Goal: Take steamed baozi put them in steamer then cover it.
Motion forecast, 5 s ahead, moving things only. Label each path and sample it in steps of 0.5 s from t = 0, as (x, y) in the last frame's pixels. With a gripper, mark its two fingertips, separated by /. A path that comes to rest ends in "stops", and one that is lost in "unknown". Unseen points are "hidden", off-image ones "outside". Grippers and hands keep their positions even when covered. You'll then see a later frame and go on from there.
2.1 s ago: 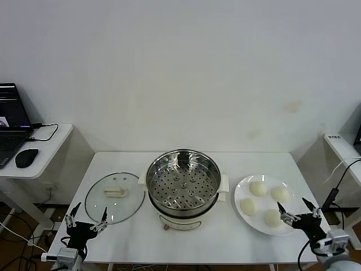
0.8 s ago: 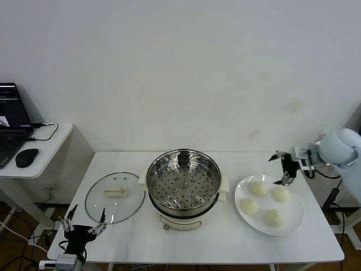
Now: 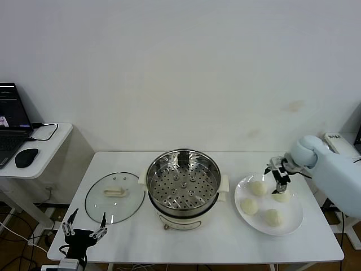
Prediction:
white baozi: (258, 189) (258, 189) (258, 189) (259, 184) (260, 177) (249, 165) (219, 144) (199, 143) (187, 155) (182, 164) (180, 168)
robot's right gripper: (263, 176)/(269, 194) (259, 177)/(264, 195) (258, 180)/(262, 197) (257, 181)/(260, 195) (260, 175)/(263, 189) (249, 149)/(252, 163) (209, 131)/(218, 144) (184, 139)/(200, 147) (177, 157)/(194, 161) (174, 165)/(190, 169) (173, 166)/(188, 171)

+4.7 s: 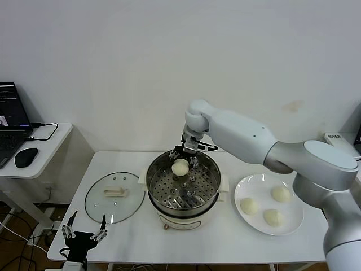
white baozi: (249, 206) (249, 206) (249, 206) (249, 206) (249, 206) (249, 206) (249, 206) (249, 206) (249, 206) (246, 196) (241, 179)
robot's left gripper: (77, 212)/(104, 215) (82, 212)/(108, 216) (84, 211)/(110, 215) (91, 208)/(117, 214) (95, 211)/(121, 216) (92, 214)/(118, 220) stops
robot's right gripper: (173, 165)/(188, 170) (172, 164)/(189, 171) (175, 150)/(193, 163) (215, 136)/(223, 156) (252, 160)/(257, 181) (256, 188)/(260, 208) (252, 196)/(255, 215) (248, 197)/(251, 216) (249, 197)/(252, 216) (249, 198)/(251, 213) (254, 187)/(256, 202)

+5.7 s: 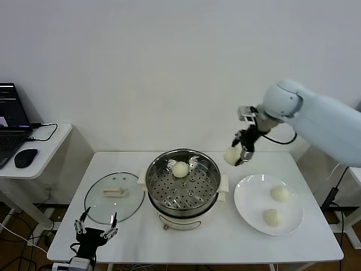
white baozi: (233, 156) (193, 156) (170, 173) (162, 180) stops
robot's left gripper: (90, 208)/(116, 213) (87, 207)/(113, 212) (86, 208)/(112, 213) (86, 209)/(112, 213) (87, 210)/(113, 214) (89, 210)/(114, 214) (86, 211)/(112, 216) (86, 213)/(111, 218) stops
robot's right gripper: (228, 148)/(231, 164) (190, 151)/(194, 168) (169, 168)/(174, 184) (161, 174)/(165, 190) (162, 170)/(166, 189) (187, 155)/(193, 175) (244, 157)/(249, 178) (263, 184)/(269, 205) (270, 199)/(276, 219) (272, 206)/(278, 226) (271, 209)/(277, 228)

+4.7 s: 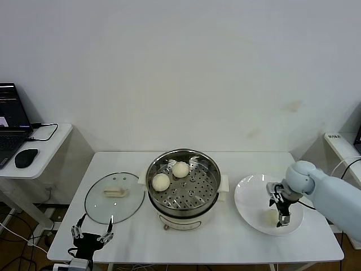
white baozi: (274, 217) (274, 217) (275, 215) (257, 193) (227, 162) (200, 159) (187, 173) (183, 189) (180, 196) stops
robot's left gripper: (86, 215)/(111, 219) (87, 215)/(112, 220) (89, 215)/(113, 220) (88, 212)/(113, 217) (82, 208)/(108, 211) (72, 208)/(99, 210) (70, 209)/(98, 211) (72, 211)/(99, 213) (72, 211)/(99, 213) (72, 210)/(99, 212) (75, 210)/(102, 212)
robot's right gripper: (271, 208)/(277, 228) (271, 209)/(277, 229) (275, 210)/(278, 225) (269, 188)/(272, 203) (229, 151)/(234, 165) (191, 154)/(203, 167) (178, 170)/(194, 178) (175, 189)/(192, 194) (172, 196)/(189, 200) (168, 187)/(191, 194) (187, 152)/(203, 170)

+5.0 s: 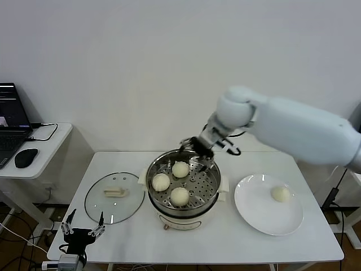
white baozi: (280, 194) (280, 194) (280, 194) (280, 194) (280, 194) (280, 194) (280, 193) (276, 181) (252, 159) (222, 154) (200, 162)
robot's left gripper: (75, 210)/(101, 212) (78, 211)/(104, 214) (77, 215)/(103, 218) (77, 218)/(103, 221) (78, 219)/(103, 221) (79, 219)/(104, 222) (79, 219)/(104, 222) (80, 217)/(105, 221) (75, 211)/(101, 215) (73, 209)/(100, 213) (74, 207)/(101, 211)
robot's right gripper: (184, 154)/(200, 172) (238, 147)/(244, 167) (262, 164)/(266, 183) (272, 179)/(277, 197) (278, 184)/(283, 201) (279, 186)/(285, 203) (278, 187)/(283, 201) (278, 179)/(281, 192) (250, 152)/(254, 166) (216, 145)/(222, 160) (198, 157)/(204, 172)

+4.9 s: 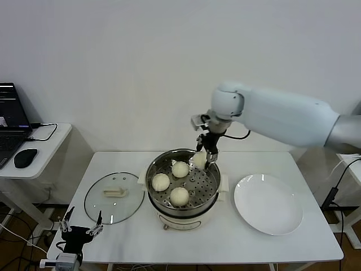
white baozi: (201, 160) (198, 169) (199, 177) stops
robot's left gripper: (74, 208)/(100, 211) (74, 207)/(101, 210) (77, 207)/(103, 210) (78, 206)/(104, 209) (79, 203)/(105, 205) (87, 201)/(112, 204) (90, 193)/(114, 200) (99, 183)/(111, 196) (105, 183)/(109, 197) (105, 181)/(107, 195) (107, 178)/(109, 192)
robot's right gripper: (200, 155)/(206, 169) (198, 165)/(205, 179) (197, 172)/(204, 186) (198, 167)/(205, 185) (199, 142)/(197, 162) (228, 125)/(213, 140) (270, 158)/(251, 163) (290, 183)/(270, 185) (297, 189)/(276, 190) (299, 193)/(277, 194) (301, 198)/(279, 198)

